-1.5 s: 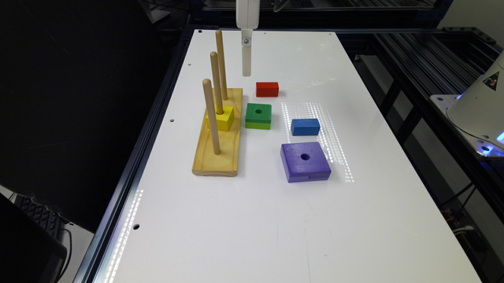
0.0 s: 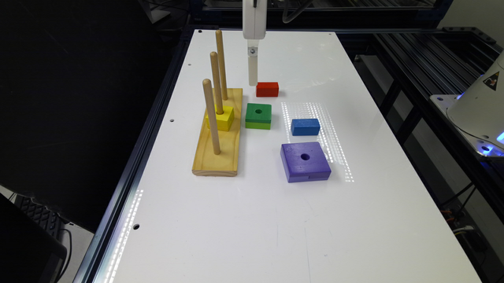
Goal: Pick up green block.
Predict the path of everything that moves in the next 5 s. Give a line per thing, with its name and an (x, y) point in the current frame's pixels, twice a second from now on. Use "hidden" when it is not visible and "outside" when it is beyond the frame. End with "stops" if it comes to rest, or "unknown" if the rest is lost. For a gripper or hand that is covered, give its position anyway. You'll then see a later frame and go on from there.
gripper: (252, 67) (263, 66) (267, 74) (265, 79) (263, 91) (263, 97) (261, 101) (257, 102) (254, 115) stops

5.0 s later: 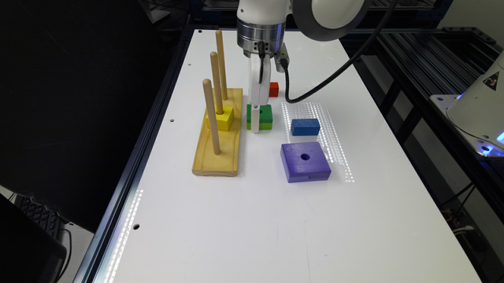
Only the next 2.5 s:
green block: (260, 117) (260, 116) (261, 110) (260, 100) (261, 85) (265, 68)
gripper: (254, 116) (254, 114) (254, 109) (254, 98) (255, 85) (259, 63)

